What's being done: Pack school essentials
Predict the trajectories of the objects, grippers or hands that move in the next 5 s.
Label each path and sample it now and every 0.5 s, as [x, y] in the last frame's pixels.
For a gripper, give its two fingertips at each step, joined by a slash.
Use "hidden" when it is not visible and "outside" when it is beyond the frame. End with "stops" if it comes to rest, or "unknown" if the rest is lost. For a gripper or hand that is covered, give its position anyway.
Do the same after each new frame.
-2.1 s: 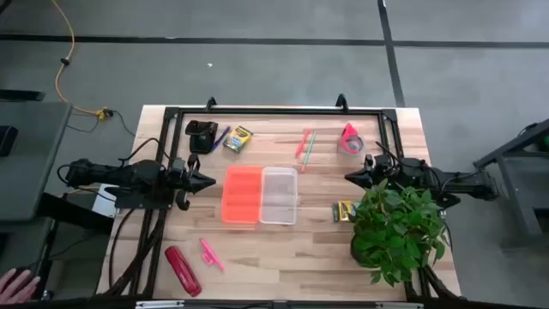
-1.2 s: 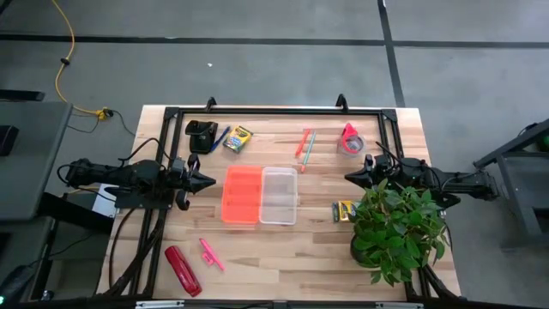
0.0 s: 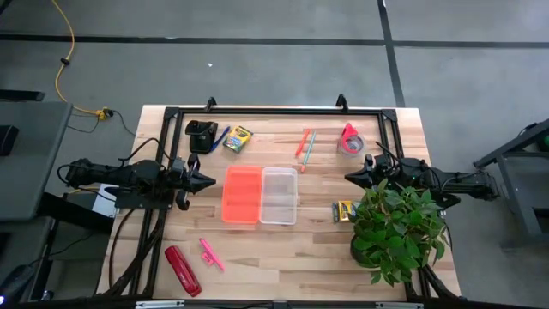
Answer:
robot's left gripper: [215, 183]/[215, 183] [215, 183]/[215, 183] [215, 183]/[215, 183] [215, 183]/[215, 183] [215, 183]/[215, 183] [215, 183]/[215, 183] [215, 183]/[215, 183] [215, 180]/[215, 180] [203, 160]/[203, 160] [205, 151]/[205, 151] [204, 149]/[204, 149]
robot's right gripper: [344, 177]/[344, 177] [344, 177]/[344, 177] [344, 177]/[344, 177] [344, 177]/[344, 177] [344, 177]/[344, 177] [344, 177]/[344, 177] [353, 150]/[353, 150] [371, 139]/[371, 139] [357, 143]/[357, 143] [337, 143]/[337, 143] [321, 133]/[323, 132]

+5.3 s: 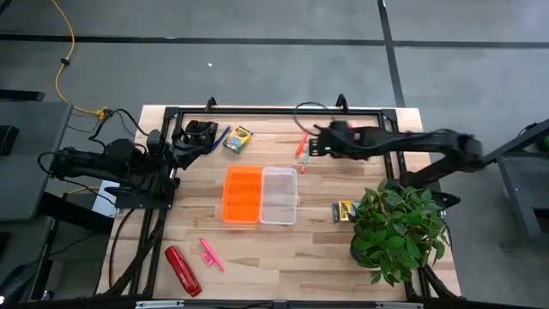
teal pencil: [308, 152] [308, 152] [308, 152] [310, 152] [313, 152] [314, 152] [306, 150] [295, 151] [293, 156] [284, 159] [272, 162]
robot's left gripper: [206, 149]/[206, 149] [206, 149]/[206, 149] [206, 148]/[206, 148] [206, 147]/[206, 147] [206, 147]/[206, 147] [206, 147]/[206, 147] [220, 151]/[220, 151] [228, 143]/[230, 151] [231, 144]/[234, 155] [253, 154]/[253, 165] [270, 159]/[270, 171]
robot's right gripper: [317, 148]/[327, 148] [304, 160]/[314, 162] [305, 159]/[313, 161] [313, 162]/[314, 162] [314, 160]/[314, 160] [313, 161]/[313, 161] [306, 158]/[306, 158] [297, 162]/[297, 162] [297, 163]/[297, 163] [283, 167]/[283, 167] [270, 173]/[270, 173]

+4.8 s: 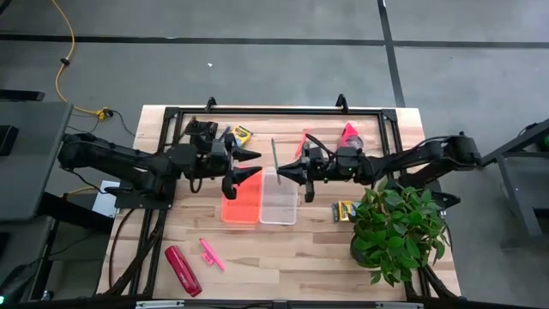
teal pencil: [276, 161] [267, 164] [267, 166] [259, 164] [245, 161] [239, 165] [244, 172] [267, 182] [273, 193] [273, 198] [273, 202]
robot's left gripper: [262, 156]/[262, 167] [273, 160]/[273, 173] [271, 162]/[271, 168] [269, 161]/[269, 162] [250, 158]/[250, 159] [241, 165]/[241, 165] [243, 165]/[242, 165] [273, 179]/[274, 179] [277, 189]/[278, 189] [272, 192]/[272, 192] [271, 191]/[273, 192]
robot's right gripper: [277, 172]/[277, 172] [269, 172]/[269, 172] [269, 173]/[269, 173] [270, 173]/[270, 171] [292, 166]/[294, 155] [305, 161]/[307, 148] stops

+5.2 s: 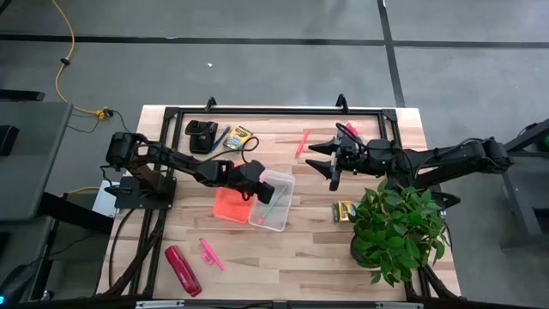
robot's left gripper: [270, 190]/[274, 192] [265, 151]/[267, 156] [217, 147]/[216, 154] [213, 151]/[212, 156] [213, 151]/[212, 156] [213, 151]/[212, 156] [213, 147]/[213, 152] stops
robot's right gripper: [305, 160]/[308, 148] [305, 159]/[308, 147] [306, 159]/[308, 147] [305, 159]/[308, 147] [306, 158]/[308, 145] [299, 134]/[309, 132] [300, 129]/[311, 131] [303, 138]/[313, 141] [313, 142]/[315, 143] [314, 141]/[314, 141] [300, 143]/[300, 143]

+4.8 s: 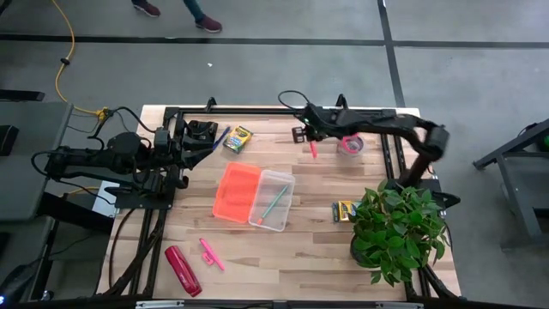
red pen: [311, 142] [302, 156] [303, 160] [293, 162] [272, 165] [263, 167] [263, 166] [249, 161] [236, 159] [233, 163] [235, 165]
robot's left gripper: [213, 145]/[213, 149] [218, 147]/[218, 151] [230, 151]/[231, 156] [242, 157]/[242, 164] [264, 160]/[265, 172] [268, 161]/[268, 171] [268, 163]/[268, 165] [255, 157]/[255, 158] [238, 159]/[238, 160] stops
robot's right gripper: [307, 136]/[308, 136] [299, 148]/[299, 148] [301, 152]/[301, 152] [296, 156]/[296, 155] [264, 162]/[264, 161] [260, 161]/[260, 161] [260, 161]/[260, 160] [275, 161]/[275, 152] [298, 163]/[299, 153] [304, 162]/[303, 150] [304, 163]/[303, 150]

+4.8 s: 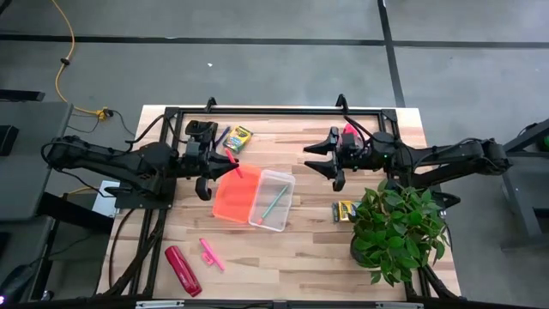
red pen: [233, 163] [237, 167] [253, 182] [268, 190] [272, 194] [269, 197] [269, 198] stops
robot's left gripper: [239, 162]/[238, 163] [239, 164]/[239, 165] [259, 183]/[259, 184] [270, 192]/[271, 192] [275, 196]/[276, 197] [268, 199]/[268, 200] [267, 196]/[270, 200] [263, 173]/[267, 180] [238, 142]/[240, 151] [215, 148]/[214, 158] [213, 146]/[211, 156]

